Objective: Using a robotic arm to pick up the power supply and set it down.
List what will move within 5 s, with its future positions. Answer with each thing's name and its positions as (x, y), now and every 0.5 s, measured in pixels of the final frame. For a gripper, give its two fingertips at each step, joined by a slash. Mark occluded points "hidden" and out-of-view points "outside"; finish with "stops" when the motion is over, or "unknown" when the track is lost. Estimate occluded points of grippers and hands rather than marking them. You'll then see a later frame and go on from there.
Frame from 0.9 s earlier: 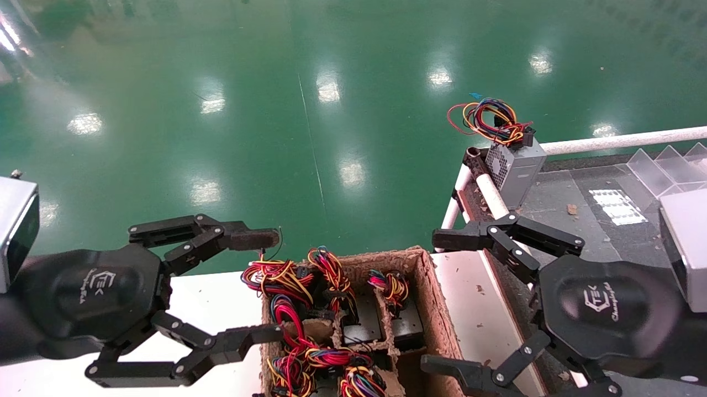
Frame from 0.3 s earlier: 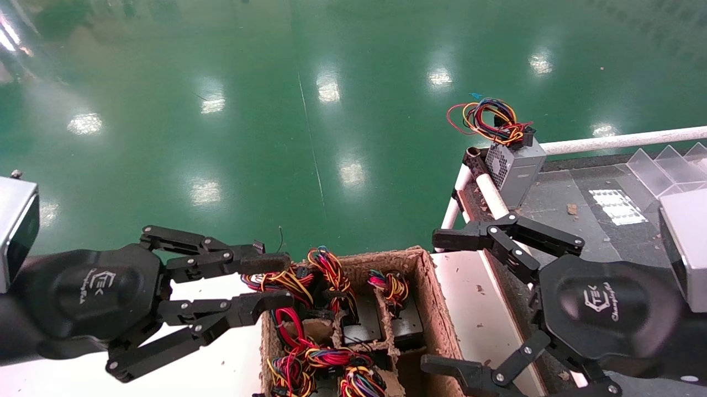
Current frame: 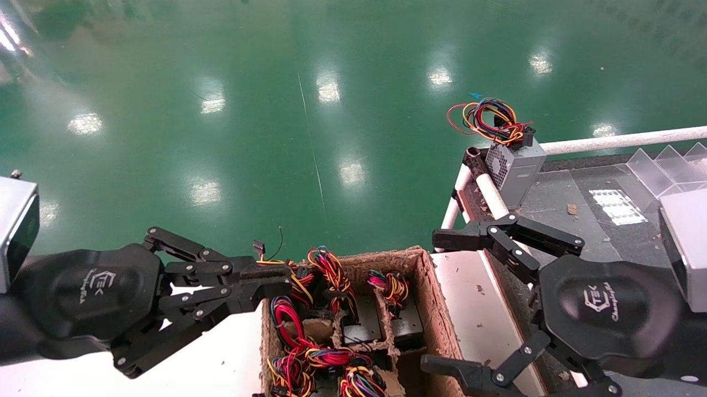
gray power supply with colored cables: (401, 316) (401, 316) (401, 316) (401, 316) (401, 316) (402, 314) (406, 306) (423, 251) (506, 106) (606, 119) (610, 143)
robot's left gripper: (292, 290)/(291, 273) (292, 284)/(292, 278) (291, 295)/(290, 267) (283, 321)/(284, 247) (270, 344)/(273, 232) (267, 350)/(270, 230) stops
robot's right gripper: (426, 362)/(432, 262) (425, 360)/(432, 261) (405, 337)/(419, 266) (387, 327)/(403, 275) (374, 304)/(389, 267) (371, 289)/(379, 273) (383, 259)/(386, 253) (431, 142)/(435, 136) outside outside (606, 77)/(611, 72)

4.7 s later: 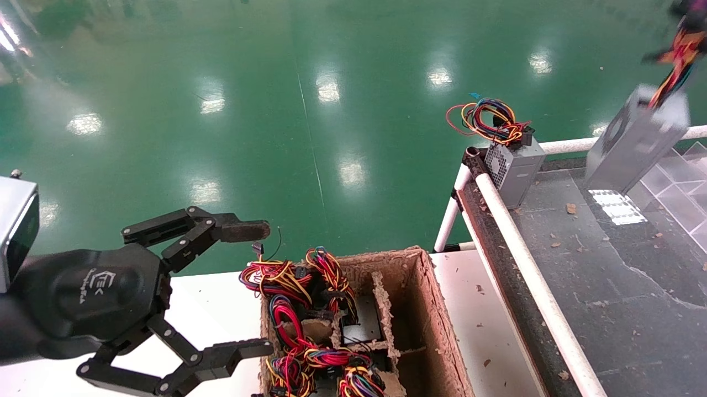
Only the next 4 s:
gray power supply with colored cables: (640, 132) (595, 148) (559, 161) (552, 159) stops
robot's right gripper: (650, 29)/(657, 23) (590, 79)/(594, 74) (559, 69)/(563, 65) (545, 69)/(550, 64) (538, 82)/(549, 70) (524, 88)/(549, 67) (520, 80)/(555, 52) (502, 109)/(535, 73) (472, 168)/(498, 120)

